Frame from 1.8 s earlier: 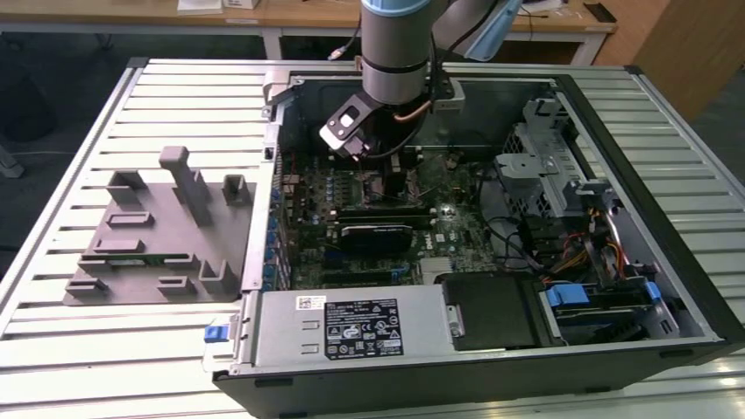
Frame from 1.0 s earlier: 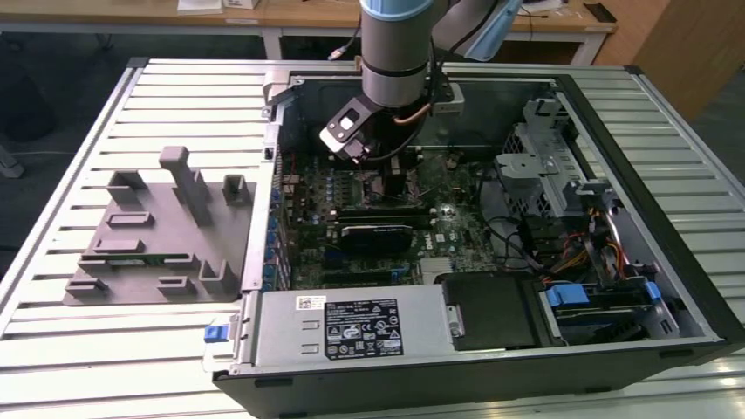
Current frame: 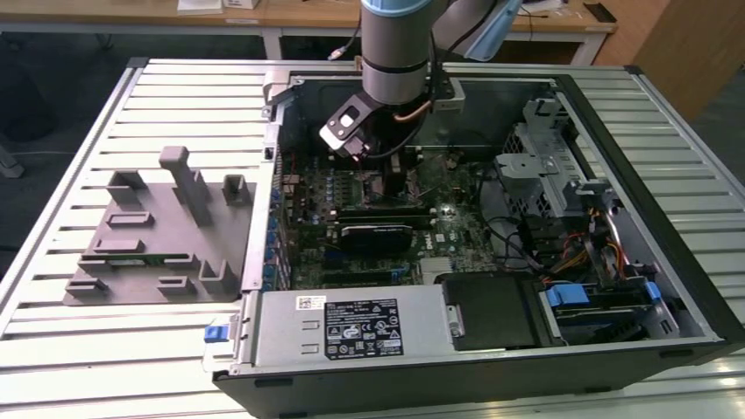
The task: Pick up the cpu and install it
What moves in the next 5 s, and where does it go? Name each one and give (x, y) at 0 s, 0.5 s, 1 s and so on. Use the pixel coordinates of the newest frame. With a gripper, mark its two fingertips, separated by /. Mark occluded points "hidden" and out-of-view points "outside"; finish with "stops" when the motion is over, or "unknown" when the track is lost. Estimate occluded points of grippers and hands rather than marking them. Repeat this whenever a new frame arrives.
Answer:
gripper: (388, 202)/(385, 177) (389, 199)/(386, 175) (389, 199)/(386, 175) (389, 197)/(386, 178) (388, 193)/(387, 183) (387, 188)/(387, 187) (387, 187)/(387, 187) (388, 182)/(388, 182) stops

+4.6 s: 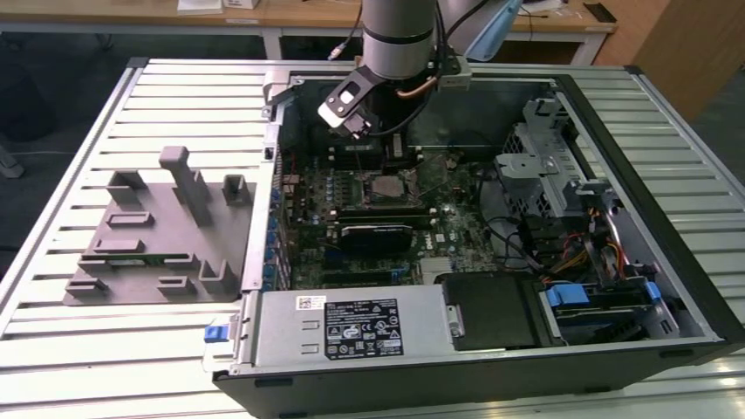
gripper: (389, 176)/(389, 176) (389, 176)/(389, 176) (389, 176)/(389, 176) (389, 173)/(389, 173) (389, 172)/(389, 172) (393, 172)/(393, 172) (396, 171)/(396, 170) (397, 163)/(397, 163) (398, 160)/(398, 160) stops

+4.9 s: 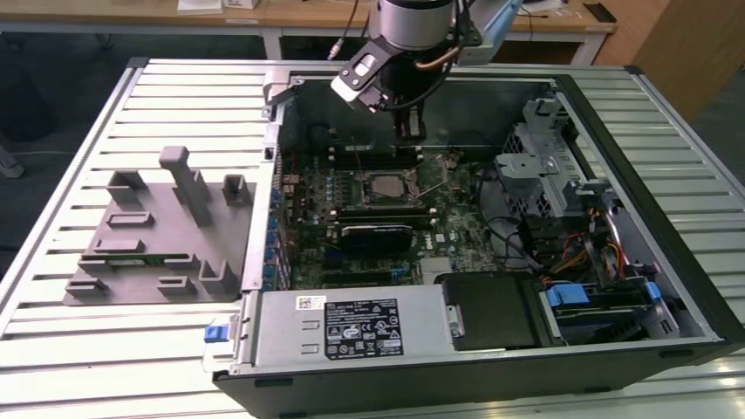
gripper: (402, 160)/(402, 160) (406, 160)/(406, 160) (409, 160)/(409, 160) (413, 160)/(413, 160) (419, 160)/(419, 160) (420, 157)/(420, 157) (423, 156)/(423, 156) (433, 156)/(433, 156) (444, 156)/(444, 156) (455, 156)/(455, 156) (460, 159)/(460, 159)

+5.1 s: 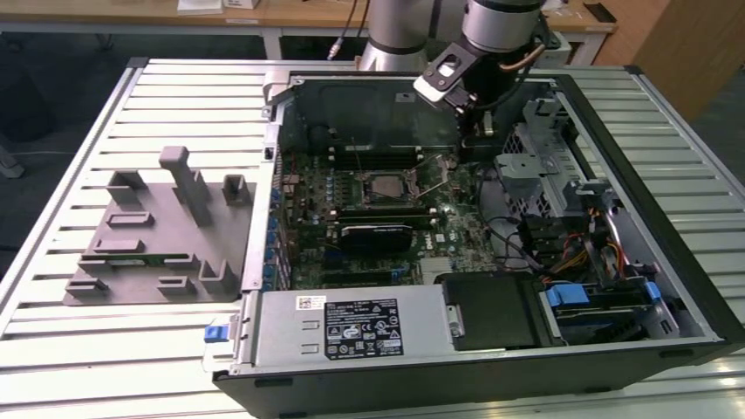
metal CPU socket retention frame: (430, 175) (430, 175) (430, 175) (430, 175) (430, 175) (429, 174) (427, 173) (426, 172) (424, 171) (420, 170) (416, 169)
gripper: (461, 160)/(461, 159) (460, 164)/(460, 164) (459, 168)/(459, 168) (457, 172)/(457, 172) (456, 175)/(456, 175) (456, 175)/(456, 175) (453, 175)/(453, 175) (446, 175)/(446, 175) (440, 175)/(440, 175) (433, 175)/(433, 175) (428, 176)/(428, 175)

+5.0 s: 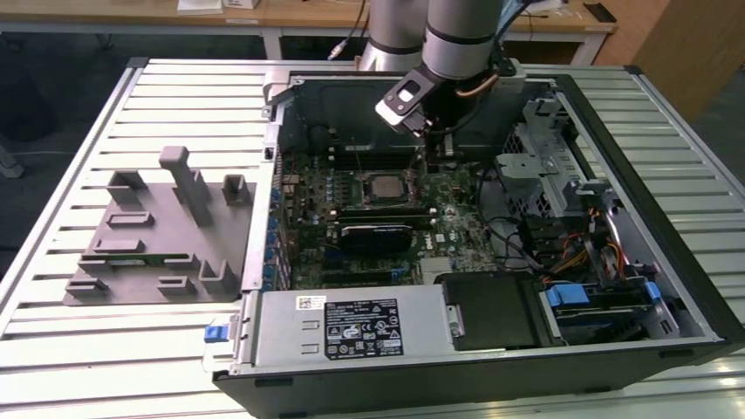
metal CPU socket retention frame: (416, 169) (412, 169) (408, 169) (404, 170) (395, 182) stops
gripper: (428, 176)/(428, 175) (423, 176)/(423, 175) (418, 176)/(418, 175) (413, 176)/(413, 176) (407, 176)/(407, 176) (402, 178)/(402, 178) (399, 182)/(398, 181) stops

